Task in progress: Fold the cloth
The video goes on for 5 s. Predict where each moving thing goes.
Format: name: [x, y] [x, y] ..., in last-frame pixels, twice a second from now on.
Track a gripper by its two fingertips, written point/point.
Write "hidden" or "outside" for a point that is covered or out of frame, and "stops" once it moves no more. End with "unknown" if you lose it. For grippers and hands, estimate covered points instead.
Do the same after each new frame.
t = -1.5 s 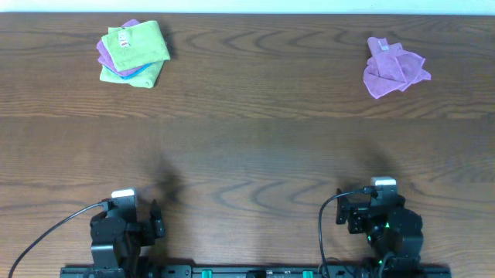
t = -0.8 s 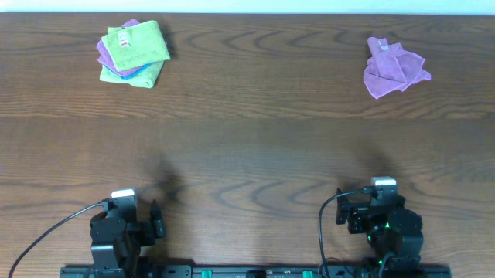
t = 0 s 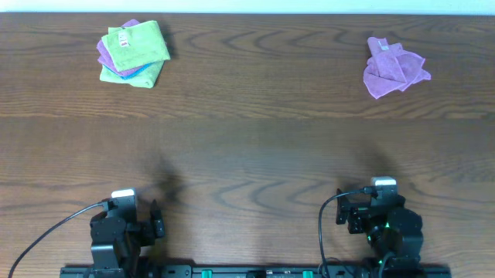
purple cloth: [394, 68] [394, 68] [394, 68] [394, 68] [394, 68] [394, 68] [394, 68] [394, 69] [386, 86] [326, 135] [256, 169]
robot's right gripper: [339, 191]/[378, 188] [339, 191]/[378, 188] [350, 179]/[392, 180] [390, 109]/[435, 118] [393, 80]/[430, 91] [391, 61]/[427, 71] [387, 72]/[413, 83] [394, 78]/[394, 78] [386, 84]/[386, 84] [324, 119]/[324, 119] [261, 148]/[261, 148]

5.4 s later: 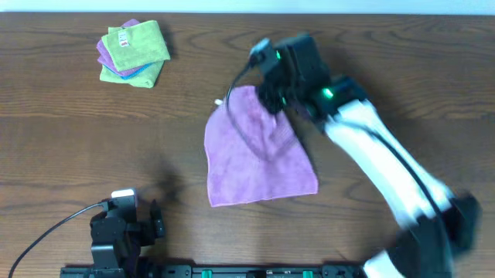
purple cloth: [258, 151] [258, 151] [258, 151] [258, 151] [258, 151] [258, 151] [258, 150] [258, 150] [258, 149] [258, 148] [261, 139]
robot's left gripper: [114, 206]/[154, 202] [115, 202]/[155, 198] [140, 186]/[177, 185] [177, 182]/[203, 170] [197, 197]/[217, 176] [212, 195]/[232, 174] [233, 190]/[234, 189] [232, 189]/[233, 189] [232, 189]/[233, 189] [232, 189]/[233, 189] [234, 167]/[235, 167]
robot's right gripper: [259, 85]/[274, 75] [303, 84]/[341, 72] [322, 131]/[352, 130] [307, 178]/[331, 178] [305, 176]/[329, 179] [305, 176]/[328, 180] [305, 177]/[328, 181] [303, 185]/[325, 188] [301, 181]/[321, 184] [300, 181]/[305, 182] [310, 172]/[310, 172]

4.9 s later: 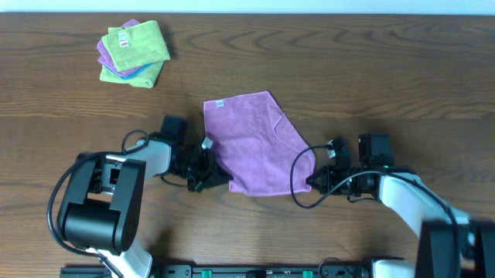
purple cloth: [258, 147] [271, 108] [271, 56] [280, 41] [275, 63] [280, 95] [284, 119] [291, 133] [296, 141] stops
robot's left gripper: [233, 178]/[233, 178] [242, 93]/[242, 93] [232, 29]/[232, 28] [233, 19]/[234, 19] [230, 59]/[231, 59] [221, 108]/[222, 108] [205, 146]/[205, 146] [215, 129]/[215, 129] [243, 116]/[250, 114] [262, 125]/[263, 125] [262, 129]/[262, 129]
robot's right gripper: [308, 180]/[308, 180] [321, 114]/[321, 114] [328, 60]/[328, 60] [339, 32]/[339, 32] [330, 61]/[330, 61] [325, 113]/[325, 113] [334, 152]/[334, 152] [344, 160]/[365, 164] [338, 119]/[362, 122] [321, 105]/[339, 111] [317, 103]/[331, 110]

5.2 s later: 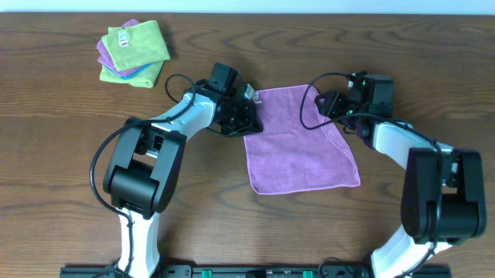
robot's left gripper: [262, 129]/[262, 129] [262, 129]/[262, 129] [262, 129]/[262, 129] [262, 129]/[262, 129] [258, 129]/[258, 129] [239, 117]/[243, 114] [220, 145]/[243, 130] [237, 179]/[258, 164] [258, 184]/[277, 165] [265, 182]/[273, 175] [264, 177]/[264, 177]
robot's right gripper: [316, 98]/[330, 105] [317, 100]/[322, 104] [322, 91]/[322, 91] [331, 87]/[342, 90] [344, 84]/[359, 88] [373, 104]/[398, 116] [371, 136]/[392, 150] [369, 138]/[390, 152] [367, 142]/[388, 157] [365, 144]/[385, 160] [354, 157]/[374, 170]

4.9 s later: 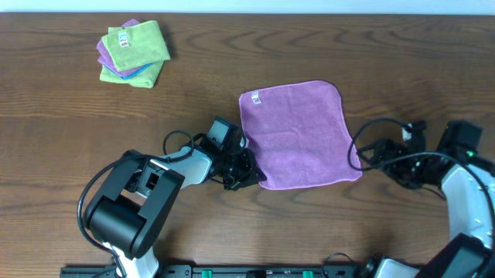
purple cloth: [299, 137] [298, 136] [297, 135] [298, 136] [297, 136] [294, 135] [295, 132] [297, 117] [298, 111] [296, 107] [296, 105]
robot's left gripper: [265, 178]/[266, 178] [256, 174]/[256, 174] [255, 174]/[264, 168] [265, 177]/[273, 173] [267, 177]/[267, 176] [258, 172]/[258, 172] [260, 163]/[260, 163] [259, 127]/[259, 126] [258, 98]/[258, 97] [254, 91]/[254, 91] [245, 94]/[252, 89]
robot's right gripper: [358, 151]/[378, 166] [349, 163]/[364, 175] [346, 159]/[358, 173] [339, 156]/[351, 170] [335, 153]/[347, 165] [336, 169]/[336, 169] [343, 161]/[343, 161] [341, 134]/[341, 134] [342, 114]/[342, 114] [337, 91]/[337, 91] [321, 92]/[334, 96]

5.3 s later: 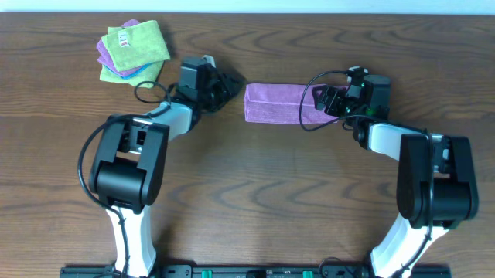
purple cloth: [297, 104] [297, 104] [297, 104] [297, 104] [297, 104] [294, 103] [289, 103] [280, 102] [271, 103] [262, 105] [255, 107]
robot's left gripper: [233, 88]/[240, 82] [244, 64]/[245, 64] [263, 97]/[263, 97] [260, 100]/[261, 100] [255, 103]/[256, 103] [254, 105]/[255, 105] [251, 105]/[252, 104] [251, 104]/[251, 104] [250, 104]/[250, 104] [239, 81]/[239, 81] [214, 66]/[214, 66]
robot's right gripper: [314, 90]/[336, 96] [317, 93]/[343, 103] [322, 95]/[348, 109] [320, 105]/[343, 124] [319, 101]/[340, 120] [314, 101]/[316, 103] [318, 93]/[318, 93] [290, 94]/[290, 94] [268, 91]/[268, 91] [266, 98]/[266, 98] [250, 112]/[254, 111]

